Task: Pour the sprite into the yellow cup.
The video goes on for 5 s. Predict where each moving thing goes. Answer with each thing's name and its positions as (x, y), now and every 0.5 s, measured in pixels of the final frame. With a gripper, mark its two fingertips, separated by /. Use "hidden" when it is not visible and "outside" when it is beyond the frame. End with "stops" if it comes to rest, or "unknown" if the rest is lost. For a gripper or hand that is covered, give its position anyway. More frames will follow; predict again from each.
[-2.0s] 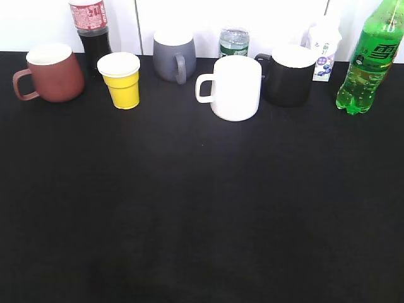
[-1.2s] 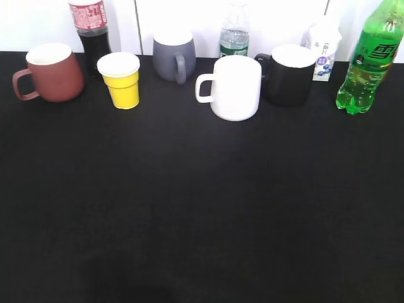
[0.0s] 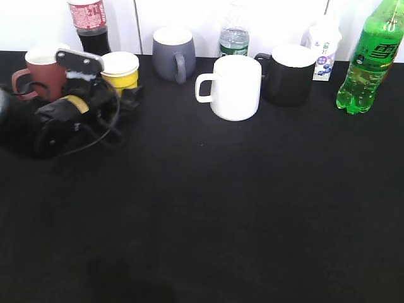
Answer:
yellow paper cup: (121, 80) (123, 75) (118, 91) (118, 124) (118, 125) (120, 126) (155, 134) (166, 136) (163, 133) stops
green Sprite bottle: (371, 54) (371, 54) (371, 54) (371, 54) (372, 52) (378, 55) (305, 67) (258, 76) (251, 73) (249, 69) (250, 65)
robot's left gripper: (111, 86)/(141, 93) (124, 77)/(144, 81) (125, 107)/(144, 119) (129, 126)/(147, 140) (129, 126)/(146, 140) (129, 126)/(146, 140) (179, 145)/(195, 165) (180, 138)/(197, 156) (175, 133)/(193, 149) stops
robot's right gripper: outside outside outside (385, 92)/outside (355, 64)/(392, 64) (345, 62)/(368, 60) (259, 90)/(282, 68) (255, 94)/(272, 66) (247, 85)/(258, 56) (251, 67)/(258, 37) (255, 60)/(259, 29)

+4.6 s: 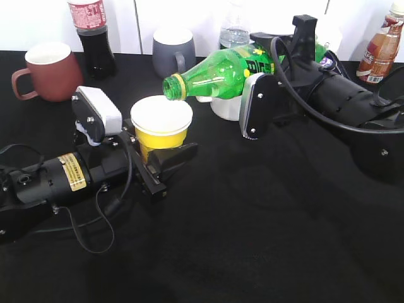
yellow paper cup: (162, 131) (162, 133) (143, 121) (109, 99) (98, 77) (119, 78) stops
green Sprite bottle: (250, 68) (250, 64) (257, 57) (270, 47) (276, 42) (283, 42) (322, 47) (375, 53) (367, 48) stops
robot's left gripper: (175, 133)/(193, 149) (176, 134)/(193, 151) (176, 134)/(193, 151) (148, 116)/(169, 125) (110, 80)/(130, 83) (125, 83)/(149, 89) (78, 118)/(108, 124) (53, 107)/(86, 115) (53, 110)/(86, 118) (9, 149)/(47, 151) outside
robot's right gripper: (253, 66)/(258, 36) (255, 59)/(259, 29) (254, 60)/(260, 29) (244, 52)/(271, 39) (244, 49)/(271, 42) (246, 49)/(273, 42) (315, 42)/(342, 41) (350, 58)/(374, 59) (347, 49)/(381, 50) (368, 91)/outside outside

